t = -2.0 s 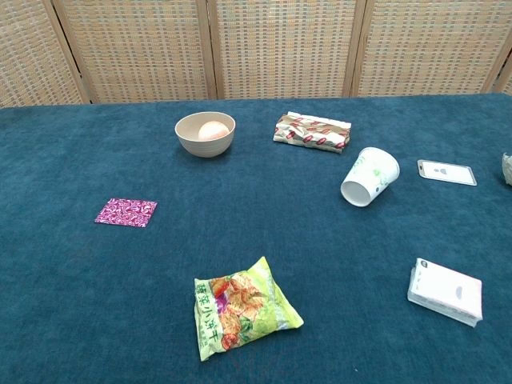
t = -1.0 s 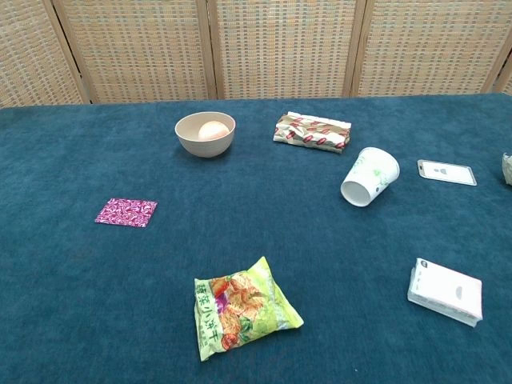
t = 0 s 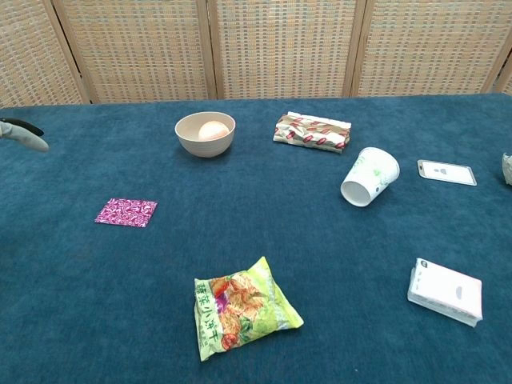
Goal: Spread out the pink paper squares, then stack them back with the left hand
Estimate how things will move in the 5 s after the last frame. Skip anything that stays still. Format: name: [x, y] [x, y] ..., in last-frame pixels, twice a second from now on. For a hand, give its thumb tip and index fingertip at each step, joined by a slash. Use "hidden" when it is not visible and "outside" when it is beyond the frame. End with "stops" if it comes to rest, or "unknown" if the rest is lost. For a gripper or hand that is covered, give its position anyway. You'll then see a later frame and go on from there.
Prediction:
pink patterned paper square: [126, 212] [126, 212] [126, 212] [126, 212] [133, 213] [146, 217] [162, 225] [170, 230] [170, 230] [171, 231] [176, 241]
pink patterned paper square: [126, 212] [126, 212] [126, 212] [126, 212] [130, 213] [138, 216] [144, 220] stops
left robot hand: [0, 170]/[47, 149] [50, 186]/[84, 175] [86, 195]/[110, 191] [114, 204]/[128, 205] [136, 212]/[145, 212] [152, 219]/[160, 219] [165, 236]/[177, 231] [174, 250]/[188, 240] [175, 245]/[188, 233] [183, 249]/[193, 237] [187, 269]/[199, 252]

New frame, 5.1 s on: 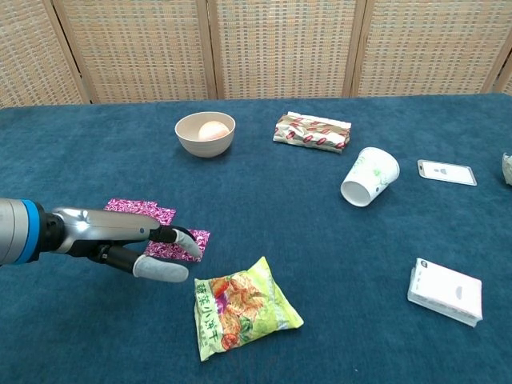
pink patterned paper square: [178, 244] [181, 253] [181, 253] [181, 253] [170, 262] [153, 272] stops
pink patterned paper square: [144, 220] [144, 220] [144, 220] [143, 222] [130, 234] [113, 242] [111, 242] [109, 242] [94, 245] stops
left robot hand: [187, 274]/[200, 255] [182, 278]/[198, 254] [161, 251]/[172, 234] [162, 256]/[171, 238] [138, 278]/[155, 254] [112, 292]/[135, 263] [102, 278]/[128, 252] [98, 283]/[122, 258] [79, 282]/[105, 257] [80, 229]/[103, 198] [83, 216]/[104, 174]

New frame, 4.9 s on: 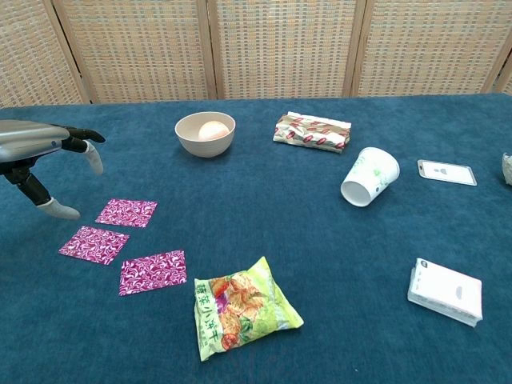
left robot hand: [78, 216]/[101, 173] [100, 216]/[118, 178] [118, 222]/[136, 185] [128, 226]/[145, 189] [127, 229]/[144, 196] [128, 230]/[142, 199] [126, 230]/[141, 200] [127, 230]/[141, 200] [127, 230]/[141, 201] [127, 230]/[140, 201] [122, 228]/[137, 199]

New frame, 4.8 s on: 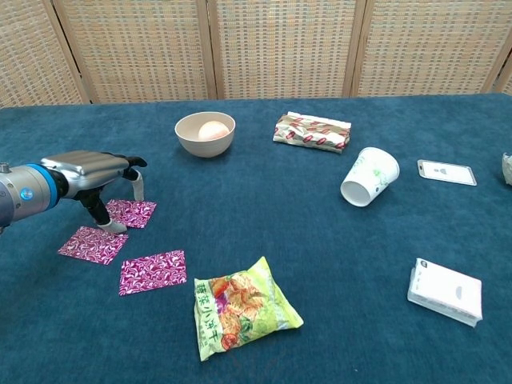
pink patterned paper square: [126, 214] [121, 210] [119, 211] [115, 219] [114, 230] [117, 238] [132, 251] [146, 256] [146, 263] [147, 267] [145, 263]
left robot hand: [126, 230]/[140, 201] [118, 225]/[134, 197] [116, 227]/[134, 198] [111, 235]/[130, 204] [110, 248]/[130, 215] [113, 257]/[133, 222] [129, 269]/[146, 233] [142, 274]/[158, 238] [147, 282]/[161, 246] [150, 287]/[162, 250] [145, 283]/[160, 242]

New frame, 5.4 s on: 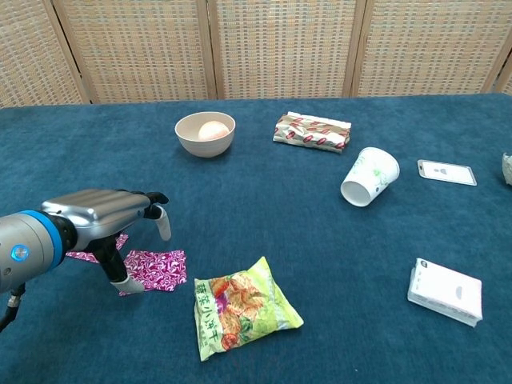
left robot hand: [143, 288]/[167, 239] [114, 266]/[140, 221] [95, 266]/[123, 225] [90, 265]/[117, 225] [92, 264]/[118, 225] [97, 263]/[121, 225] [97, 264]/[121, 227] stops

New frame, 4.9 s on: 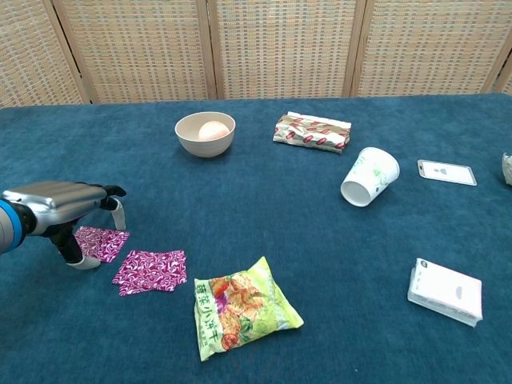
pink patterned paper square: [96, 244] [98, 243] [100, 243] [104, 240] [123, 243] [143, 254] [151, 260] [157, 264] stops
left robot hand: [99, 262]/[122, 230] [101, 261]/[122, 230] [103, 258]/[123, 230] [109, 252]/[126, 228] [126, 257]/[143, 231] [145, 269]/[164, 241] [155, 276]/[172, 243] [153, 276]/[178, 233] [106, 250]/[135, 194] [32, 206]/[61, 138] outside

